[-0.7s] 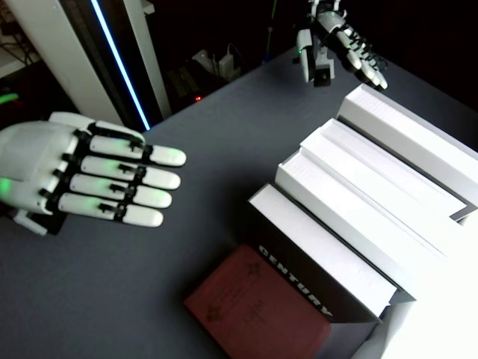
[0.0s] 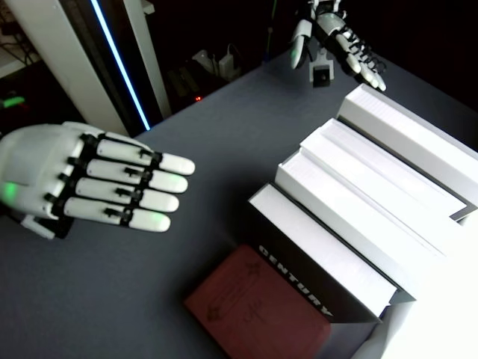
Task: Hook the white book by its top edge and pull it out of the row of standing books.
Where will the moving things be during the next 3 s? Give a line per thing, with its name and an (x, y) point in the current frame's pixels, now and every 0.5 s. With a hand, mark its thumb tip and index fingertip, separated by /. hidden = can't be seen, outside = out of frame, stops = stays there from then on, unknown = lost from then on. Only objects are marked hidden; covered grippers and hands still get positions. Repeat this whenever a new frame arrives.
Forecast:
white book: (350, 220) (350, 220) (347, 215) (344, 209) (333, 200) (293, 179) (249, 174)
left robot hand: (152, 153)/(193, 167) (202, 135)/(264, 141) (216, 130)/(280, 145) (229, 124)/(295, 150) (230, 116)/(294, 148) (176, 100)/(228, 130) (151, 98)/(193, 130)
right robot hand: (294, 67)/(375, 86) (294, 73)/(371, 91) (295, 75)/(369, 90) (296, 78)/(367, 90) (297, 79)/(367, 90) (301, 71)/(379, 85) (305, 68)/(385, 81)

